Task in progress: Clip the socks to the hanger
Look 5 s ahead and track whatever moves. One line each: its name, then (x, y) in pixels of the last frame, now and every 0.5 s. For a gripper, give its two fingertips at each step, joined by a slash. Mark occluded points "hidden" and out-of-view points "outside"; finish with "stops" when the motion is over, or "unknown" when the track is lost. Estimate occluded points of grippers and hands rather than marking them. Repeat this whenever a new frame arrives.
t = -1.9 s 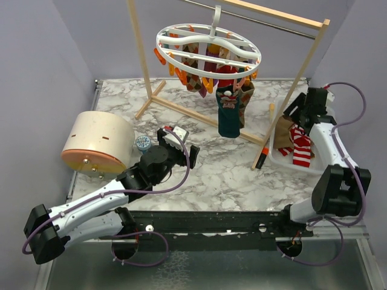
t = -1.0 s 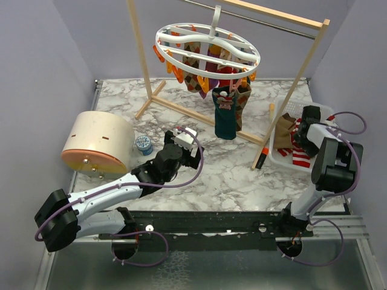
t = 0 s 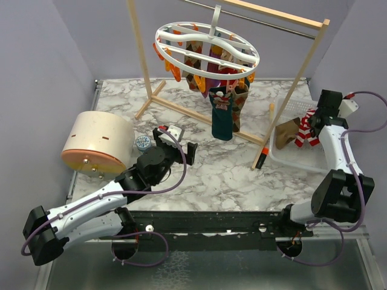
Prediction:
brown sock: (287, 132) (287, 134) (288, 136) (289, 138) (289, 139) (290, 139) (296, 137) (313, 128) (306, 129) (298, 130) (291, 130)
red and white striped sock: (307, 128) (301, 125) (294, 130) stops
robot's left gripper: (175, 133)/(197, 143) (174, 132)/(196, 142) (174, 132)/(196, 142) (180, 138)/(200, 149) (178, 138)/(199, 148) (174, 134)/(195, 144) (174, 134)/(195, 144) (174, 134)/(195, 144) (171, 132)/(193, 142) (165, 130)/(188, 138) (161, 130)/(184, 138)
robot's right gripper: (317, 125)/(318, 125) (320, 113)/(320, 113) (310, 117)/(314, 120) (309, 115)/(322, 128) (303, 129)/(312, 142) (307, 133)/(311, 143) (307, 131)/(307, 132) (326, 102)/(326, 102) (330, 89)/(330, 89) (334, 95)/(334, 95) (316, 107)/(316, 107)

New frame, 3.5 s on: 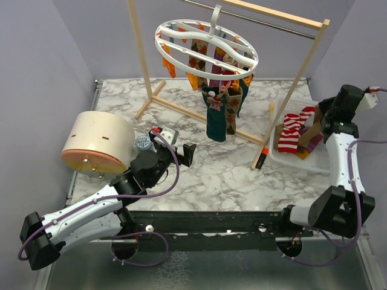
brown sock: (313, 128) (306, 129) (298, 130) (291, 130) (283, 131) (276, 132) (268, 133) (260, 134) (253, 134) (245, 135) (238, 136)
robot's left gripper: (174, 134)/(195, 144) (171, 132)/(193, 142) (165, 130)/(188, 138) (161, 130)/(184, 138) (160, 129)/(183, 138) (162, 129)/(185, 138) (171, 131)/(193, 143) (198, 120)/(213, 145) (217, 116)/(227, 148) (215, 130)/(221, 163) (218, 145)/(221, 174)
robot's right gripper: (326, 102)/(326, 102) (329, 89)/(329, 89) (334, 94)/(334, 94) (316, 106)/(316, 106) (321, 113)/(321, 113) (324, 110)/(324, 110) (303, 116)/(303, 116) (262, 123)/(262, 123) (246, 129)/(246, 129) (251, 135)/(251, 135) (252, 118)/(252, 118)

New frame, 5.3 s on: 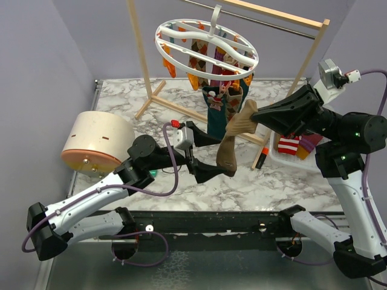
brown sock: (233, 137) (232, 137) (230, 138) (229, 139) (228, 140) (226, 141) (225, 142) (224, 143) (223, 144) (221, 145) (220, 146)
robot's left gripper: (222, 142)/(227, 168) (226, 142)/(232, 165) (229, 153)/(230, 154) (213, 166)/(213, 166) (186, 155)/(186, 155) (180, 131)/(180, 131) (178, 130)/(178, 130) (176, 130)/(176, 130) (176, 130)/(176, 130) (171, 139)/(176, 126) (163, 130)/(181, 133)
robot's right gripper: (252, 112)/(252, 112) (250, 108)/(250, 108) (247, 105)/(247, 105) (239, 116)/(242, 107) (239, 121)/(250, 111) (214, 143)/(222, 128) (202, 140)/(210, 124) (199, 141)/(205, 126) (194, 136)/(197, 130) (202, 134)/(202, 134) (223, 134)/(223, 134)

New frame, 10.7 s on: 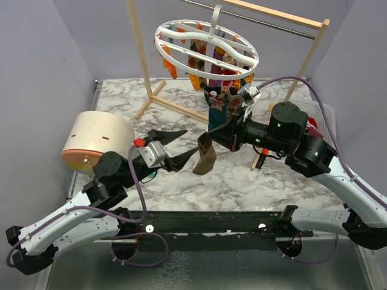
robot's left gripper: (188, 131)/(198, 147) (194, 134)/(202, 148) (195, 132)/(205, 148) (200, 135)/(207, 147) (203, 137)/(206, 142) (201, 139)/(201, 139) (198, 140)/(198, 140) (194, 139)/(194, 139) (193, 139)/(193, 139) (194, 139)/(194, 139) (189, 131)/(198, 145)
robot's right gripper: (207, 134)/(207, 134) (205, 132)/(205, 132) (204, 133)/(204, 133) (201, 133)/(201, 133) (200, 134)/(200, 134) (202, 132)/(202, 132) (207, 129)/(207, 129) (207, 128)/(215, 124) (198, 132)/(208, 124) (193, 132)/(198, 128) (198, 128)/(198, 128)

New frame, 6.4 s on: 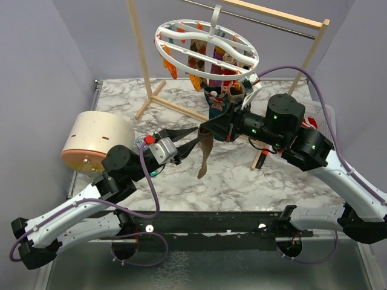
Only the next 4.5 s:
robot's left gripper: (199, 128)/(203, 135) (201, 132)/(201, 132) (196, 131)/(196, 131) (193, 131)/(193, 131) (185, 148)/(185, 148) (187, 161)/(187, 161) (193, 160)/(193, 160) (193, 157)/(193, 157) (192, 149)/(193, 152) (193, 136)/(199, 149)
robot's right gripper: (204, 124)/(204, 124) (205, 124)/(205, 124) (212, 122)/(212, 122) (209, 121)/(219, 115) (222, 113)/(233, 102) (204, 147)/(208, 132) (198, 154)/(201, 140) (198, 152)/(199, 145) (200, 141)/(200, 141) (201, 139)/(201, 139)

